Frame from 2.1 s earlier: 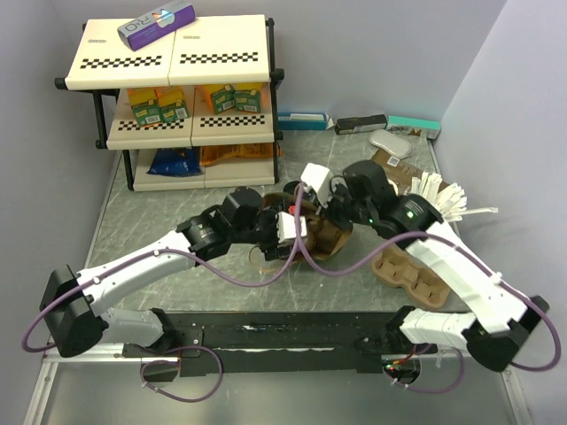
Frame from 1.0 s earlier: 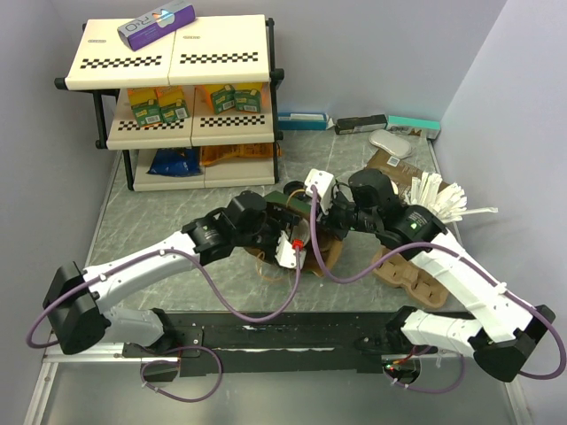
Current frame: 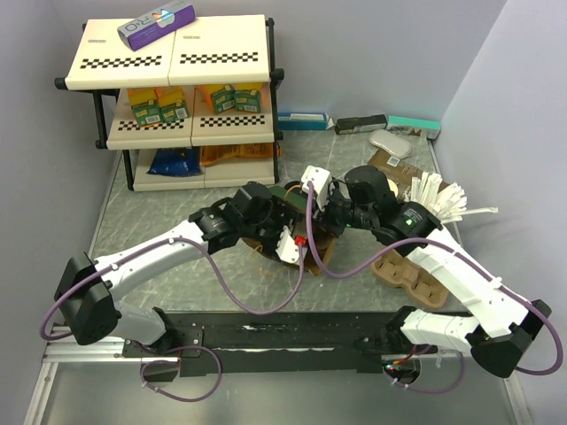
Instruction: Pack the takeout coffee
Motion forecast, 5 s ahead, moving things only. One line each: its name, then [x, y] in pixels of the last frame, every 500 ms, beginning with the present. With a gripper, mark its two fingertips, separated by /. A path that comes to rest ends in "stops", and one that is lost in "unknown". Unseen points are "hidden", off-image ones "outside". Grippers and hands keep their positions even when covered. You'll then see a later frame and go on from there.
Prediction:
green paper bag: [291, 227] [291, 224] [290, 224] [289, 225] [288, 226] [286, 229] [284, 231] [280, 231] [276, 231] stops
brown pulp cup carrier: [294, 228] [293, 227] [293, 227] [293, 227] [292, 228] [292, 229] [292, 231] [288, 231] [285, 231] stops
robot's left gripper: [302, 218]/[293, 243] [310, 222]/[299, 246] [313, 222]/[303, 245] [312, 226]/[303, 249] [306, 216]/[301, 240] [289, 213]/[283, 237] [279, 209]/[273, 233] [272, 202]/[268, 227] [268, 209]/[263, 234] [271, 221]/[263, 246] [272, 221]/[266, 247]
robot's right gripper: [310, 219]/[310, 219] [308, 219]/[308, 219] [313, 222]/[313, 222] [312, 224]/[312, 224] [309, 215]/[309, 215] [306, 217]/[306, 217] [303, 218]/[303, 218] [300, 216]/[300, 216] [298, 216]/[298, 216] [297, 209]/[297, 209] [289, 210]/[289, 210]

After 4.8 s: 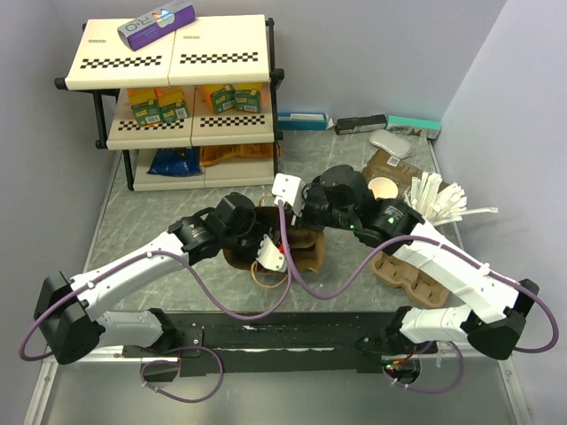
green paper bag: [275, 236] [275, 235] [275, 233] [274, 233] [274, 233] [274, 234] [271, 238] [267, 238] [265, 234] [264, 230] [261, 227]
robot's left gripper: [273, 224]/[265, 249] [270, 216]/[268, 242] [270, 210]/[272, 236] [269, 209]/[273, 236] [278, 240]/[278, 240] [279, 226]/[279, 244] [265, 229]/[265, 253] [257, 229]/[257, 255] [258, 232]/[258, 245] [257, 224]/[258, 241] [254, 222]/[255, 247]

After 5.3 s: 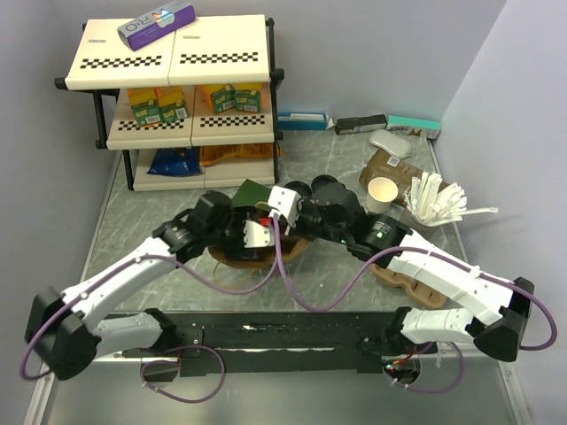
green paper bag: [260, 226] [261, 223] [262, 221] [263, 225] [266, 226] [271, 226] [271, 220] [269, 210] [278, 199] [285, 191] [285, 189]
white lidded coffee cup: hidden hidden hidden hidden hidden [264, 239] [264, 229] [266, 214] [246, 183] [182, 165] [155, 184]
brown pulp cup carrier: hidden hidden hidden hidden [275, 222] hidden hidden hidden hidden [285, 193] [285, 193]
robot's left gripper: [250, 219]/[252, 245] [251, 215]/[251, 245] [255, 210]/[254, 236] [257, 213]/[256, 221] [255, 217]/[254, 223] [264, 220]/[263, 226] [262, 219]/[261, 224] [260, 213]/[260, 217] [243, 176]/[244, 179] [154, 141]/[158, 141] [138, 189]/[141, 186]
robot's right gripper: [286, 217]/[286, 217] [286, 217]/[286, 217] [285, 219]/[285, 219] [286, 222]/[286, 222] [285, 218]/[285, 218] [286, 207]/[286, 207] [289, 177]/[289, 177] [286, 195]/[286, 195] [301, 186]/[301, 186] [307, 178]/[308, 178] [299, 164]/[318, 139]

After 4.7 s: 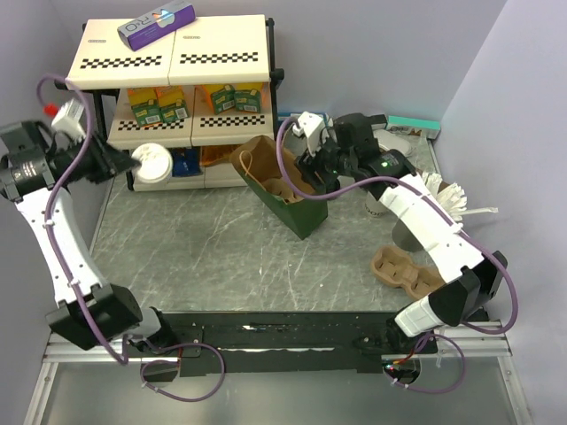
green paper bag: [285, 189] [285, 189] [285, 190] [284, 192] [279, 198] [267, 216] [271, 235] [272, 242] [271, 242] [266, 232] [258, 225]
white lidded coffee cup: [154, 165] [155, 196] [158, 208] stops
robot's left gripper: [136, 163]/[139, 161] [138, 194]/[141, 191] [138, 208]/[143, 202] [126, 209]/[142, 195] [139, 163]/[163, 163] [166, 146]/[185, 161] [183, 164]/[200, 179] [222, 177]/[230, 206] [264, 198]/[262, 221] [264, 185]/[264, 185] [255, 144]/[260, 177]
robot's right gripper: [303, 178]/[317, 160] [286, 174]/[302, 147] [262, 208]/[272, 180] [258, 212]/[267, 185] [262, 206]/[262, 204] [275, 198]/[275, 193] [281, 212]/[286, 173] [295, 211]/[305, 178] [294, 203]/[304, 176] [284, 152]/[287, 145] [294, 140]/[310, 115]

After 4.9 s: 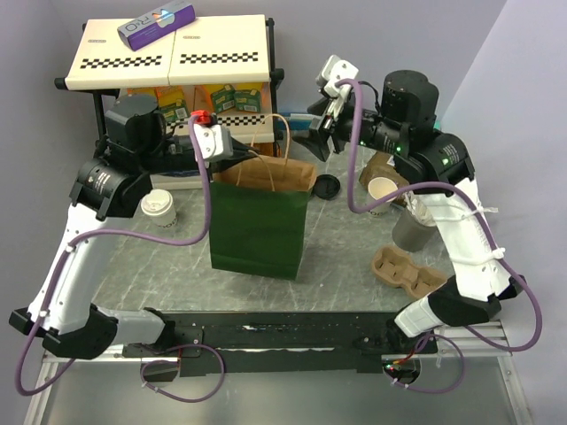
green paper bag: [260, 220] [252, 245] [249, 256] [250, 237] [248, 210] [237, 223] [229, 243] [228, 243] [229, 226] [247, 201] [254, 199]
robot's left gripper: [259, 153]/[259, 153] [244, 198]/[246, 238] [235, 197]/[235, 239] [242, 207]/[242, 207] [232, 137]/[232, 137] [231, 167]/[236, 210] [224, 202]/[225, 242] [225, 207]/[226, 239] [220, 216]/[220, 216] [221, 147]/[221, 147] [234, 157]/[234, 157]
robot's right gripper: [293, 135]/[308, 110] [289, 170]/[303, 144] [275, 193]/[280, 168] [255, 204]/[260, 181] [283, 136]/[299, 104] [287, 143]/[304, 115] [282, 159]/[295, 132] [244, 205]/[247, 180] [231, 187]/[232, 177] [234, 129]/[234, 129] [260, 117]/[260, 117]

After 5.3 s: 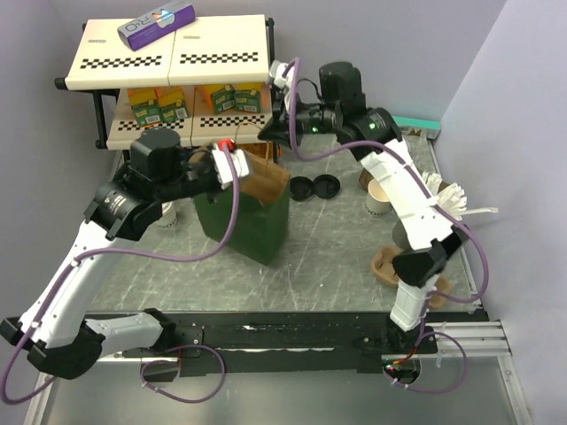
green paper bag: [244, 205] [253, 213] [263, 220] [264, 227] [263, 222] [265, 220] [265, 221] [266, 223] [268, 237] [272, 260] [275, 280]
brown pulp cup carrier: hidden hidden hidden hidden hidden hidden hidden hidden [267, 241] [267, 256] [268, 273]
robot's left gripper: [250, 171]/[250, 171] [259, 166]/[259, 166] [263, 171]/[263, 171] [261, 191]/[261, 191] [255, 176]/[257, 211] [196, 140]/[221, 177] [172, 149]/[203, 163] [169, 141]/[201, 154] [174, 149]/[205, 161] [180, 157]/[208, 169] [181, 161]/[208, 175]
robot's right gripper: [259, 134]/[259, 134] [267, 123]/[267, 123] [264, 134]/[264, 134] [264, 157]/[264, 157] [262, 165]/[271, 146] [293, 155]/[304, 132] [282, 179]/[286, 157] [282, 179]/[282, 179] [285, 207]/[285, 207] [291, 226]/[291, 226] [289, 241]/[289, 241]

